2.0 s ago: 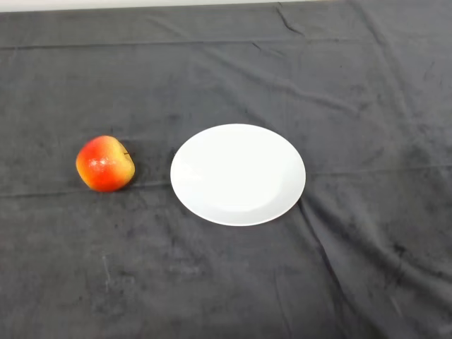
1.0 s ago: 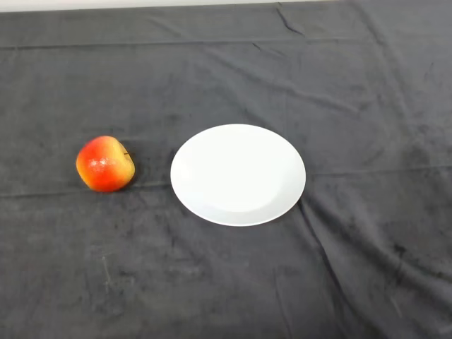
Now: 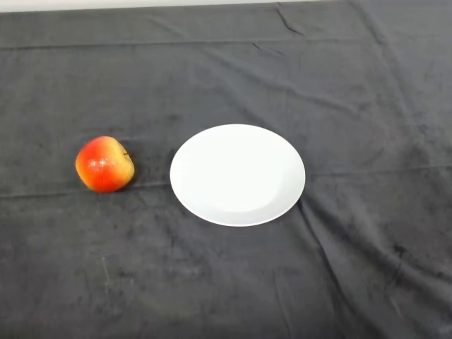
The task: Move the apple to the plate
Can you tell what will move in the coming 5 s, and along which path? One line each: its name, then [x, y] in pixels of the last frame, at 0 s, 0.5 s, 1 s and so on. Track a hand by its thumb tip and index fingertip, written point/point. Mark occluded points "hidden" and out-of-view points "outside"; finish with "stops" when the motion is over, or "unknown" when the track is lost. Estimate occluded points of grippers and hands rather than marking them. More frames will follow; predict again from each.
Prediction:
red and yellow apple: [105, 164] [105, 165] [101, 168] [101, 168] [101, 168] [107, 170] [108, 162] [143, 133] [208, 146] [239, 176] [244, 174]
black robot hand: outside outside [54, 216]/[0, 106] [99, 204]/[1, 88] [124, 210]/[37, 92] [132, 196]/[102, 130] [121, 184]/[104, 128] [157, 160]/[136, 100] [216, 175]/[209, 113] [242, 206]/[249, 143] [238, 239]/[226, 108]

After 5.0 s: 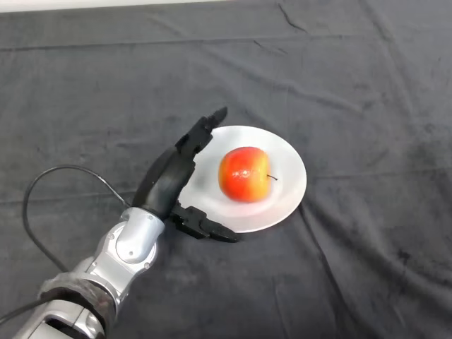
red and yellow apple: [244, 174] [236, 167] [220, 154] [228, 148] [231, 159] [239, 163] [230, 155] [238, 160] [239, 165] [234, 155] [234, 155]
black robot hand: [238, 239]/[226, 108] [205, 198]/[156, 66] [87, 141]/[0, 28] outside outside outside outside outside outside outside outside

